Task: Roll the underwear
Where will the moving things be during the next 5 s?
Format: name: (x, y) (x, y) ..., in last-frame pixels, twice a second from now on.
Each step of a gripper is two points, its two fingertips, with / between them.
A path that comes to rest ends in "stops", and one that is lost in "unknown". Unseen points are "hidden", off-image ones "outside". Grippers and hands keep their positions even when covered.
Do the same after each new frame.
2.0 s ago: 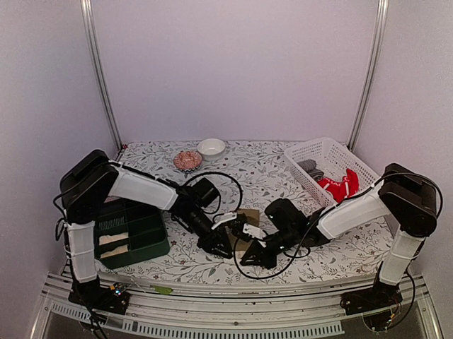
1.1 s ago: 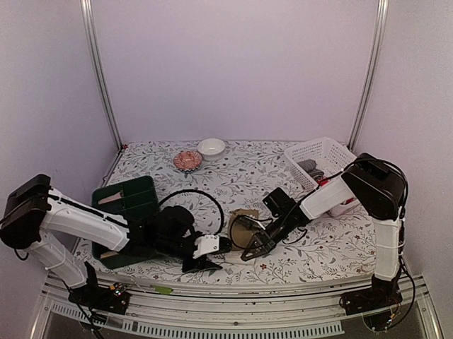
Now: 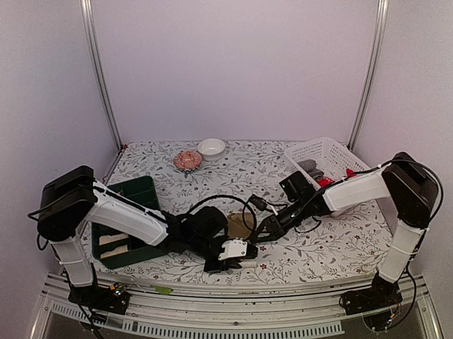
tan underwear: (241, 240) (242, 240) (242, 239) (240, 240) (237, 242) (234, 245) stops
robot's left gripper: (239, 264)/(239, 266) (242, 261)/(242, 262) (241, 261)/(241, 262) (237, 263)/(237, 263) (232, 264)/(232, 265) (218, 235)/(219, 245) (206, 246)/(207, 264) (221, 260)/(220, 275) (227, 268)/(227, 271) (232, 267)/(232, 269) (231, 268)/(230, 269)
robot's right gripper: (251, 241)/(254, 239) (266, 248)/(270, 240) (247, 257)/(250, 246) (241, 268)/(242, 256) (239, 265)/(240, 263) (239, 268)/(239, 266) (235, 265)/(235, 264) (236, 266)/(236, 265) (240, 261)/(242, 258) (254, 256)/(257, 246) (245, 270)/(247, 256)

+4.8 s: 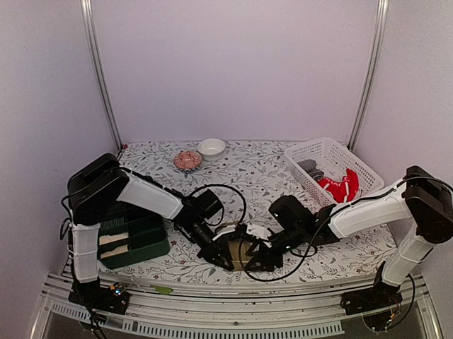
robot's left gripper: (232, 267)/(231, 268) (228, 267)/(228, 269) (215, 224)/(217, 242) (170, 166)/(187, 195) (200, 238)/(201, 268) (219, 257)/(216, 274) (223, 265)/(222, 268) (222, 264)/(222, 266) (223, 262)/(223, 264) (227, 260)/(226, 261) (226, 260)/(226, 260)
robot's right gripper: (246, 269)/(248, 255) (241, 266)/(241, 265) (234, 269)/(234, 267) (233, 269)/(234, 268) (234, 267)/(234, 266) (235, 265)/(235, 265) (235, 265)/(235, 265) (254, 243)/(257, 237) (265, 206)/(281, 188) (255, 248)/(261, 228) (237, 266)/(237, 252)

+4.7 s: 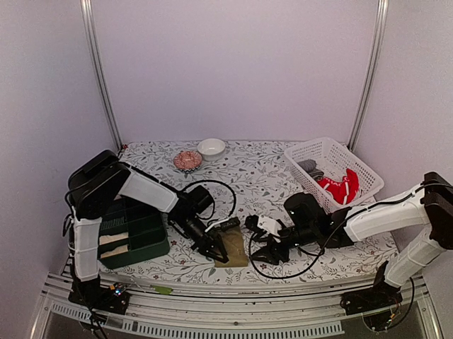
robot's left gripper: (226, 260)/(226, 260) (226, 260)/(226, 260) (222, 254)/(220, 260) (199, 214)/(203, 231) (208, 247)/(210, 266) (224, 252)/(223, 267) (226, 260)/(226, 265) (228, 255)/(228, 258) (230, 255)/(229, 257) (226, 249)/(224, 256) (202, 218)/(205, 238)
robot's right gripper: (250, 258)/(253, 241) (237, 270)/(237, 257) (232, 264)/(232, 263) (228, 261)/(228, 260) (228, 259)/(229, 259) (229, 259)/(229, 259) (234, 256)/(236, 256) (253, 249)/(257, 242) (235, 257)/(238, 244) (234, 255)/(234, 253) (233, 254)/(233, 253)

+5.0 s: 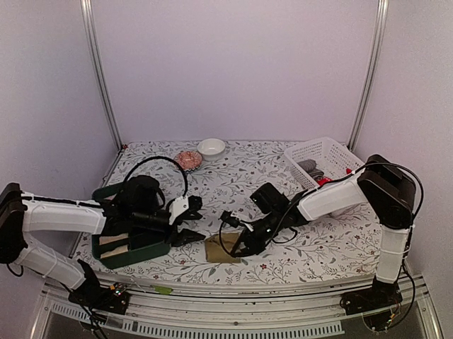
robot's left gripper: (202, 218)/(205, 238) (216, 246)/(215, 264) (225, 253)/(224, 256) (226, 248)/(226, 251) (227, 248)/(227, 249) (226, 248)/(226, 249) (223, 244)/(222, 248) (207, 228)/(208, 239) (220, 248)/(219, 262) (228, 245)/(227, 256) (230, 249)/(229, 253)
robot's right gripper: (233, 254)/(233, 253) (231, 253)/(232, 253) (233, 253)/(235, 252) (254, 240)/(258, 235) (239, 251)/(243, 238) (229, 252)/(230, 246) (228, 251)/(228, 248) (233, 250)/(234, 249) (234, 249)/(235, 249) (234, 250)/(235, 250) (236, 248)/(238, 249)

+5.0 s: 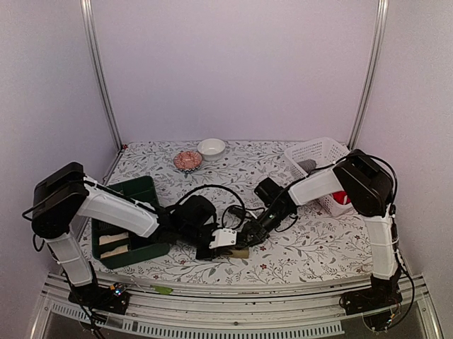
tan underwear: (232, 249) (236, 249) (236, 248) (236, 248) (235, 248) (234, 246) (233, 242) (227, 240) (223, 237) (221, 234) (218, 230)
robot's left gripper: (231, 249)/(230, 253) (235, 250)/(235, 253) (237, 249)/(236, 251) (237, 249)/(236, 251) (235, 246)/(234, 251) (211, 217)/(215, 227) (201, 190)/(211, 196) (202, 215)/(213, 217) (200, 233)/(209, 231) (209, 234)/(219, 231) (209, 234)/(218, 228)
robot's right gripper: (237, 248)/(239, 248) (259, 239)/(263, 235) (247, 252)/(250, 241) (240, 257)/(241, 245) (239, 250)/(239, 249) (238, 247)/(238, 245) (239, 239)/(240, 238) (233, 237)/(235, 237) (226, 236)/(228, 237) (224, 232)/(225, 232) (222, 229)/(224, 230)

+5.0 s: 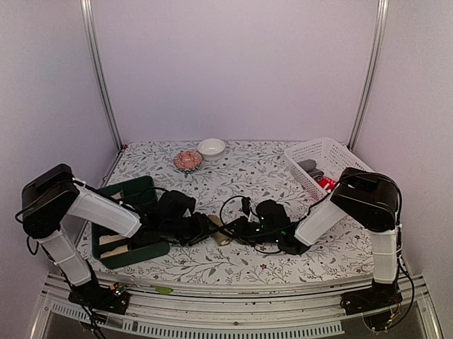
tan underwear: (218, 230) (218, 229) (218, 228) (219, 226) (214, 211) (202, 176) (167, 158) (151, 166) (140, 178) (136, 180) (137, 185)
robot's left gripper: (209, 234)/(218, 227) (211, 232)/(220, 225) (214, 229)/(221, 221) (217, 223)/(220, 220) (213, 210)/(217, 208) (202, 166)/(205, 167) (159, 146)/(161, 148) (156, 170)/(157, 173) (143, 182)/(144, 186) (138, 178)/(139, 181) (142, 184)/(142, 187)
robot's right gripper: (222, 229)/(224, 230) (221, 230)/(222, 231) (220, 229)/(221, 230) (222, 228)/(223, 229) (226, 228)/(231, 234) (229, 220)/(244, 228) (231, 188)/(252, 185) (251, 170)/(269, 168) (254, 173)/(271, 172) (259, 169)/(275, 169) (261, 169)/(276, 171)

